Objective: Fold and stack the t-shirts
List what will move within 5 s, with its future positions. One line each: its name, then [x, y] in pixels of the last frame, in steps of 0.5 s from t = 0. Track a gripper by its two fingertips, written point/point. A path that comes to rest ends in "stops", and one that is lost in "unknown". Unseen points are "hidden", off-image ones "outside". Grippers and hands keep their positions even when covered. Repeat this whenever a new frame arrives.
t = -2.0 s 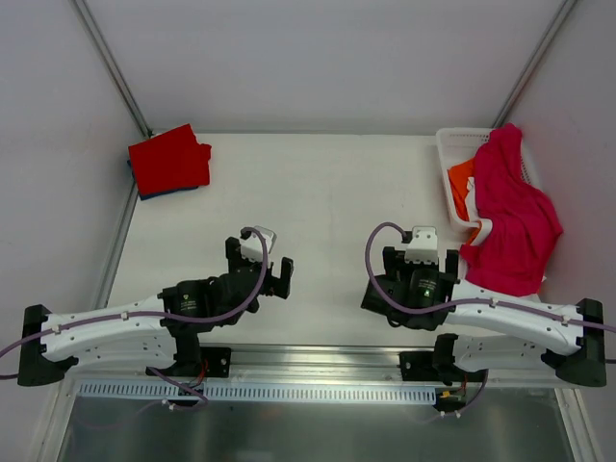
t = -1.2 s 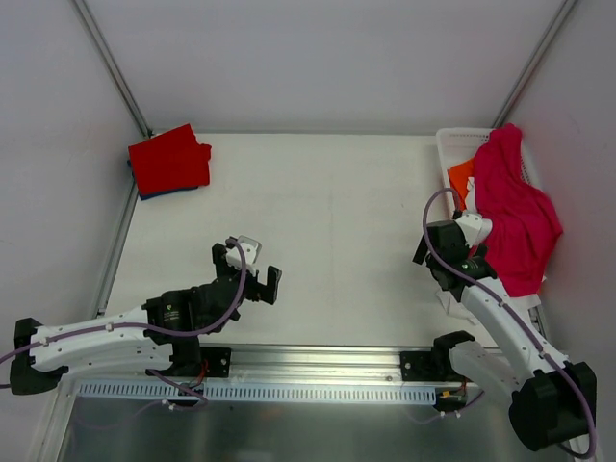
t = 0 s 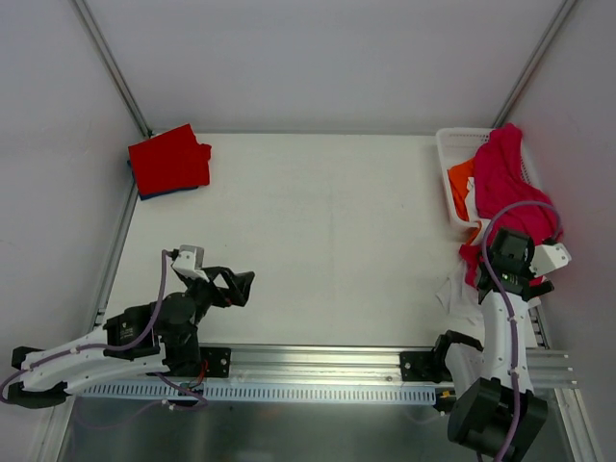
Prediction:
robot's left gripper: [220, 266]/[252, 271] [225, 270]/[258, 277] stops
robot's right gripper: [500, 257]/[519, 289] [511, 300]/[513, 334] [511, 286]/[509, 320] [509, 261]/[510, 295] [502, 254]/[506, 288] [496, 252]/[504, 285] [492, 269]/[498, 298] [495, 280]/[495, 281] [498, 278]/[499, 279] [496, 277]/[497, 279] [493, 273]/[495, 281]

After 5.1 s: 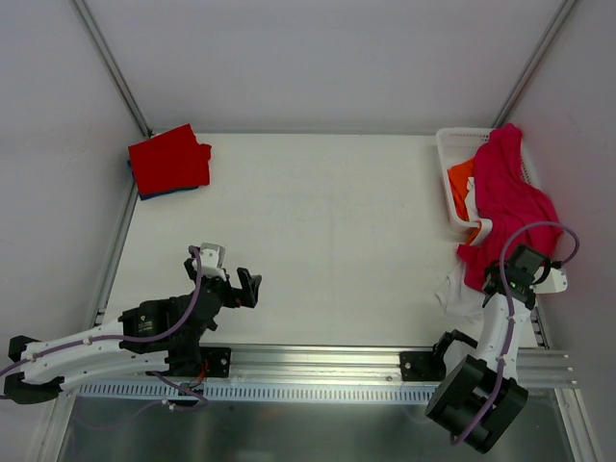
magenta t-shirt: [508, 216] [508, 216] [493, 200] [434, 204] [378, 238] [357, 256] [351, 258] [344, 259] stops
robot's left gripper: [225, 268]/[259, 275] [225, 268]/[259, 275] [225, 268]/[260, 275] [224, 268]/[259, 274] [222, 267]/[255, 272] [220, 267]/[252, 272] [246, 276]/[278, 290] [240, 272]/[269, 285] stops
robot's right gripper: [493, 274]/[494, 280] [493, 278]/[493, 278] [487, 245]/[487, 245] [373, 190]/[373, 190] [281, 255]/[281, 255] [249, 253]/[283, 246] [339, 271]/[373, 270] [328, 257]/[360, 259] [344, 227]/[378, 233] [350, 242]/[379, 247] [341, 232]/[368, 237]

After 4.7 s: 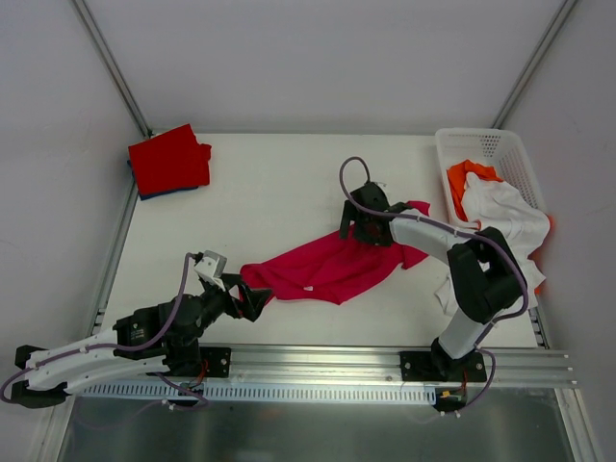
magenta t-shirt: [342, 259] [342, 258] [342, 257] [342, 256] [341, 256] [341, 256] [338, 258] [320, 258] [331, 268] [315, 272] [304, 275]
robot's left gripper: [241, 275]/[270, 288] [241, 275]/[270, 288] [241, 275]/[270, 288] [241, 275]/[270, 288] [241, 275]/[270, 289] [241, 275]/[270, 289] [241, 275]/[270, 289] [242, 276]/[272, 290] [260, 273]/[288, 290] [267, 285]/[280, 314] [270, 292]/[281, 322]
robot's right gripper: [344, 236]/[373, 241] [345, 234]/[365, 237] [357, 223]/[380, 227] [342, 225]/[364, 228] [337, 232]/[358, 235] [348, 240]/[350, 240] [355, 237]/[355, 237] [364, 215]/[364, 215] [346, 259]/[347, 259] [279, 258]/[279, 258] [319, 242]/[354, 239]

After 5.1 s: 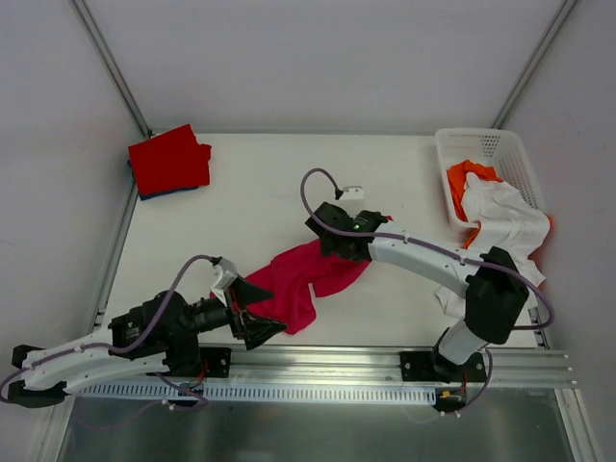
magenta t-shirt: [304, 275] [305, 274] [305, 273] [307, 269] [304, 269] [304, 269] [303, 270] [301, 271] [297, 276] [327, 287] [324, 313]
robot's left gripper: [274, 293]/[287, 322] [282, 304]/[309, 320] [291, 305]/[292, 306] [265, 282]/[266, 282] [256, 286]/[257, 286] [256, 287]/[257, 287] [256, 287]/[257, 287] [256, 287]/[257, 287] [255, 282]/[256, 283] [269, 298]/[269, 299] [199, 265]/[200, 269]
robot's right gripper: [335, 246]/[369, 244] [356, 268]/[391, 268] [354, 271]/[388, 272] [317, 284]/[351, 282] [299, 298]/[331, 294] [300, 297]/[328, 294] [309, 298]/[319, 296] [315, 298]/[315, 298] [356, 262]/[356, 262] [429, 230]/[430, 230] [475, 217]/[475, 217]

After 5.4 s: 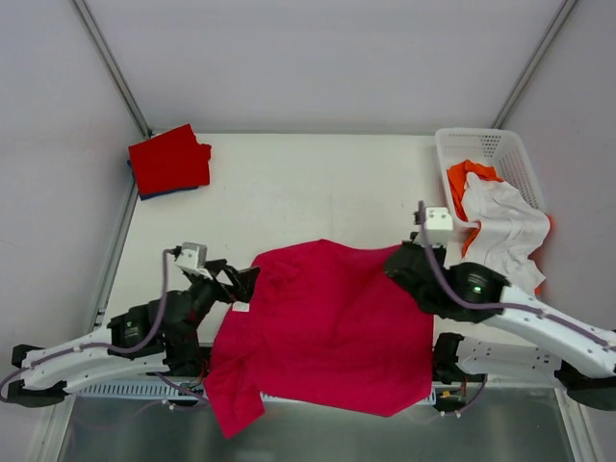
robot's left gripper: [225, 258]/[257, 265] [239, 253]/[274, 255] [308, 261]/[338, 273] [280, 270]/[311, 283] [270, 269]/[300, 282] [277, 261]/[302, 271] [287, 263]/[309, 274] [285, 260]/[305, 270] [285, 262]/[300, 269] [288, 270]/[289, 270] [284, 257]/[285, 258]
robot's right gripper: [414, 250]/[414, 250] [407, 266]/[407, 266] [405, 272]/[406, 272] [404, 279]/[404, 279] [398, 281]/[398, 281] [391, 282]/[391, 282] [390, 282]/[390, 282] [389, 283]/[389, 283] [389, 283]/[389, 283] [387, 285]/[388, 285] [392, 271]/[392, 271]

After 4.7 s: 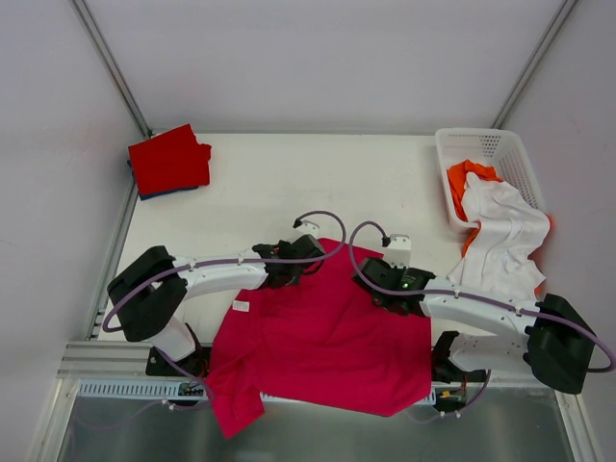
magenta t-shirt: [322, 332] [311, 323] [299, 314] [300, 308] [313, 305] [322, 295] [321, 268] [321, 257] [321, 246] stops
folded red t-shirt: [169, 161] [169, 161] [169, 161] [169, 161] [169, 161] [169, 161] [168, 161] [164, 162] [159, 163] stops
robot's left gripper: [288, 270]/[288, 270] [273, 233]/[274, 233] [222, 252]/[222, 254] [103, 307]/[103, 309] [255, 239]/[256, 240] [245, 192]/[246, 192] [252, 162]/[253, 162] [236, 142]/[236, 142] [215, 151]/[231, 144] [193, 142]/[214, 132] [264, 157]/[283, 154]
robot's right gripper: [387, 285]/[388, 285] [398, 246]/[398, 246] [443, 243]/[443, 243] [515, 282]/[515, 282] [427, 223]/[427, 223] [413, 207]/[413, 206] [410, 189]/[410, 189] [405, 170]/[405, 170] [423, 169]/[429, 169] [412, 174]/[443, 175] [401, 180]/[438, 185]

